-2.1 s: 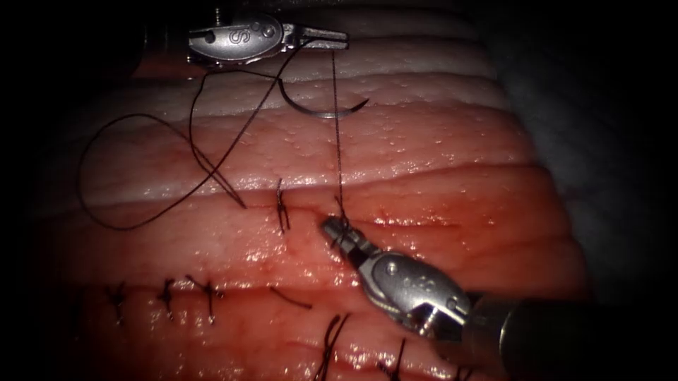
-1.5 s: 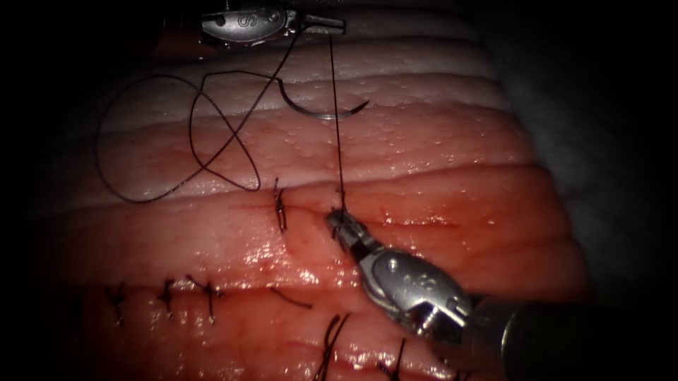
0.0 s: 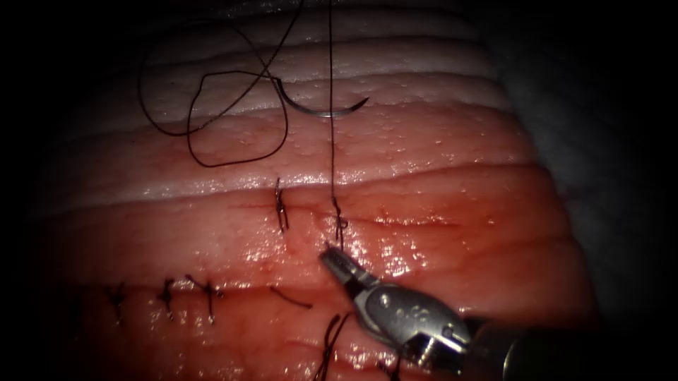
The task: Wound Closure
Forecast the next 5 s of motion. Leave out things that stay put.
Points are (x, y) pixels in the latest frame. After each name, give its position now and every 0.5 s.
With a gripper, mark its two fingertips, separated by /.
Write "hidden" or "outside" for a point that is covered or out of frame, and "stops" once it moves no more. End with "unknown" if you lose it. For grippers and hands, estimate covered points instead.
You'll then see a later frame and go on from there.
black suture thread: (244, 111) (246, 108) (246, 106) (237, 115) (217, 155) (212, 178) (213, 188) (216, 194) (217, 192) (217, 182) (213, 184)
short black suture tail: (336, 248) (326, 259) (326, 259) (334, 266) stops
left gripper: outside outside outside outside (302, 81)/(300, 90) (299, 151)/(297, 161) (294, 204)/(291, 216) (287, 235)/(285, 248) (286, 239)/(284, 251) (303, 212)/(301, 223) (316, 178)/(314, 189)
right gripper: (321, 255)/(329, 248) (306, 268)/(315, 260) (306, 269)/(315, 261) (294, 297)/(330, 258) (314, 274)/(354, 222) (303, 214)/(318, 190) (261, 182)/(264, 172) (206, 172)/(208, 162) (197, 147)/(199, 137) (238, 141)/(240, 130) (290, 188)/(285, 178)

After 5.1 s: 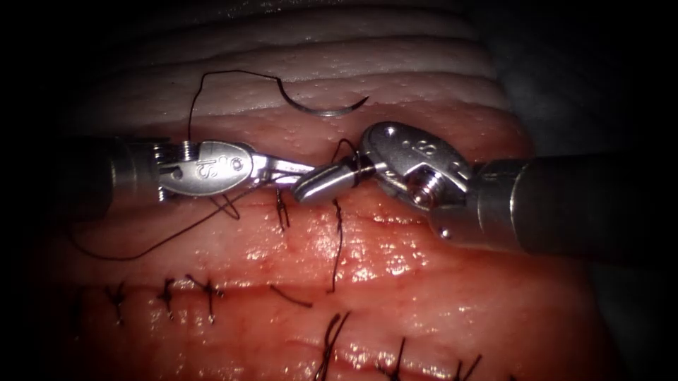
black suture thread: (212, 185) (209, 185) (207, 185) (207, 186) (205, 190) (200, 198) (196, 211) (198, 221) (201, 228) stops
short black suture tail: (336, 268) (336, 268) (336, 268) (336, 268) (334, 268) (337, 245) (339, 200) (333, 188) (337, 183) (336, 173) (332, 162)
left gripper: (318, 171)/(316, 182) (313, 178)/(310, 189) (300, 185)/(297, 195) (286, 190)/(284, 201) (288, 200)/(285, 212) (289, 248)/(286, 259) (288, 302)/(285, 312) outside outside outside outside
right gripper: (301, 200)/(295, 190) (307, 244)/(282, 216) (318, 282)/(280, 241) (336, 304)/(293, 263) (334, 304)/(304, 277) (326, 258)/(318, 250) (334, 203)/(326, 194) (334, 194)/(327, 184) (335, 185)/(328, 174) (332, 173)/(325, 163) (332, 165)/(323, 142)

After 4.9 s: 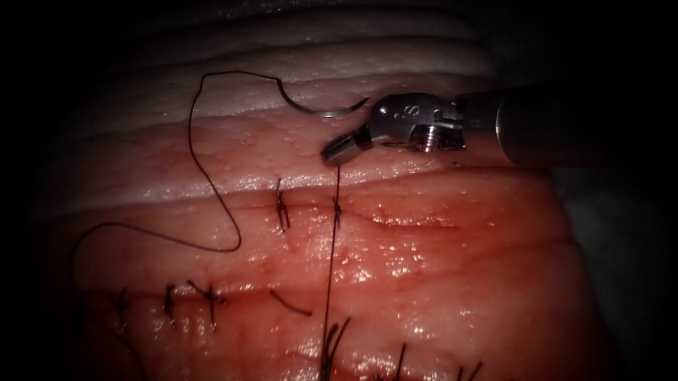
black suture thread: (201, 231) (203, 217) (217, 190) (231, 177) (225, 183) (227, 192) (232, 201) (228, 201) (228, 201) (225, 198) (210, 180)
short black suture tail: (336, 165) (323, 156) (323, 156) hidden (323, 156) (323, 156) (323, 156) (323, 156) (321, 156) (315, 159) (320, 177)
left gripper: outside outside (333, 257)/(326, 271) (340, 170)/(335, 183) (323, 155)/(320, 166) (314, 174)/(312, 186) (313, 214)/(311, 225) (315, 231)/(313, 243) (312, 232)/(309, 243) (308, 217)/(305, 228) (299, 142)/(297, 152)
right gripper: (328, 164)/(322, 155) (352, 166)/(336, 113) (345, 177)/(336, 139) (301, 196)/(302, 186) (285, 198)/(287, 187) (288, 189)/(292, 178) (300, 173)/(308, 163) (300, 164)/(312, 149) (291, 171)/(320, 134) (302, 161)/(309, 153) (313, 178)/(320, 169)

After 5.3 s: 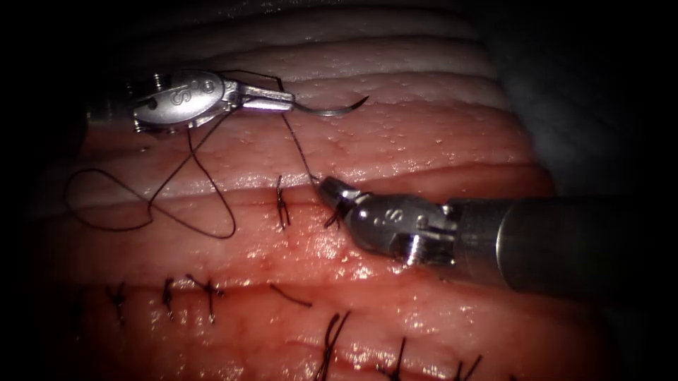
black suture thread: (201, 169) (213, 154) (229, 143) (237, 137) (232, 134) (228, 132) (207, 154) (210, 152) (212, 152) (212, 155) (212, 159)
short black suture tail: (322, 187) (321, 211) (324, 226) (330, 237) (333, 249) (337, 260) stops
left gripper: (293, 97)/(292, 107) (323, 46)/(322, 55) (336, 13)/(335, 20) (343, 0)/(342, 4) (333, 0)/(332, 4) (324, 0)/(323, 4) (297, 66)/(296, 77) (307, 77)/(305, 91) (319, 78)/(317, 94) (324, 85)/(322, 102) (324, 98)/(322, 117)
right gripper: (319, 188)/(326, 179) (314, 217)/(323, 208) (316, 233)/(324, 224) (319, 245)/(326, 234) (315, 260)/(322, 246) (311, 275)/(318, 258) (333, 268)/(358, 211) (318, 231)/(347, 179) (301, 213)/(332, 165) (287, 207)/(320, 160) (288, 186)/(305, 162)

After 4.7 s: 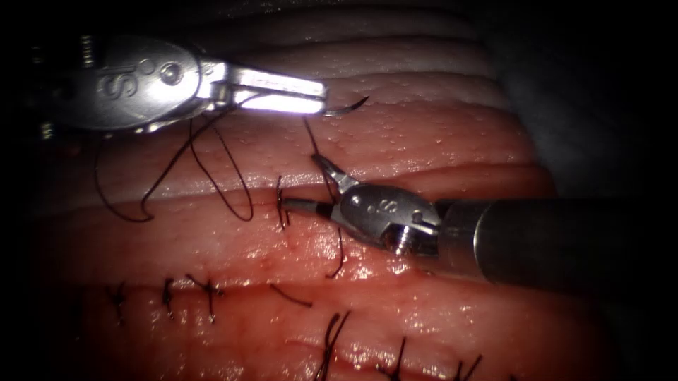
black suture thread: (212, 157) (212, 161) (178, 203) (175, 206) (189, 199) (175, 199) stops
short black suture tail: (339, 260) (339, 260) (339, 260) (339, 260) (339, 260) (339, 260) (339, 260) (339, 260) (339, 260) (332, 249) (328, 242)
left gripper: (325, 89)/(323, 107) (323, 104)/(321, 124) (243, 352)/(236, 370) (185, 320)/(169, 380) (174, 110)/(160, 266) (243, 194)/(222, 301) (326, 237)/(327, 301) (334, 239)/(342, 293) (336, 259)/(337, 276) (323, 246)/(321, 253) (319, 237)/(317, 243)
right gripper: (282, 203)/(315, 157) (292, 175)/(299, 166) (416, 246)/(444, 196) (429, 243)/(453, 194) (425, 246)/(450, 196) (420, 246)/(443, 195) (418, 246)/(442, 196) (414, 249)/(438, 198) (410, 251)/(434, 201) (384, 264)/(406, 212) (349, 255)/(366, 203)

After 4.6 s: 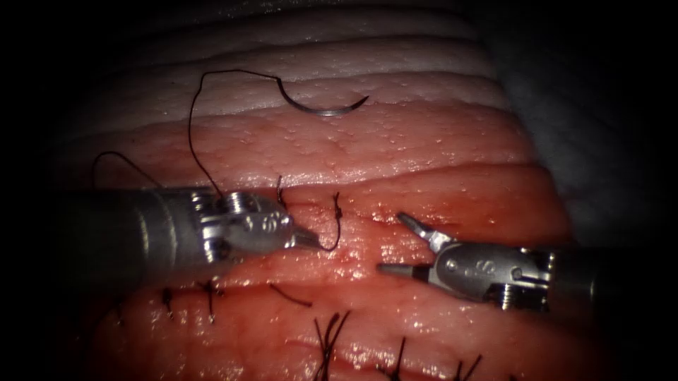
short black suture tail: (331, 247) (327, 241) (323, 235) (310, 245) (284, 277) (258, 311) stops
left gripper: (320, 241)/(318, 248) (318, 236)/(317, 242) (317, 230)/(315, 237) (304, 242)/(303, 249) (275, 279)/(274, 287) (262, 311)/(261, 319) (289, 230)/(294, 254) (316, 148)/(327, 190) (343, 67)/(360, 126) (343, 82)/(353, 123) (343, 98)/(346, 120)
right gripper: (378, 267)/(399, 215) (342, 252)/(358, 200) (306, 237)/(316, 186) (292, 230)/(304, 178) (314, 235)/(336, 182) (350, 242)/(373, 189) (391, 243)/(414, 190) (432, 244)/(455, 190) (472, 246)/(496, 190) (469, 245)/(492, 190) (465, 245)/(487, 189)

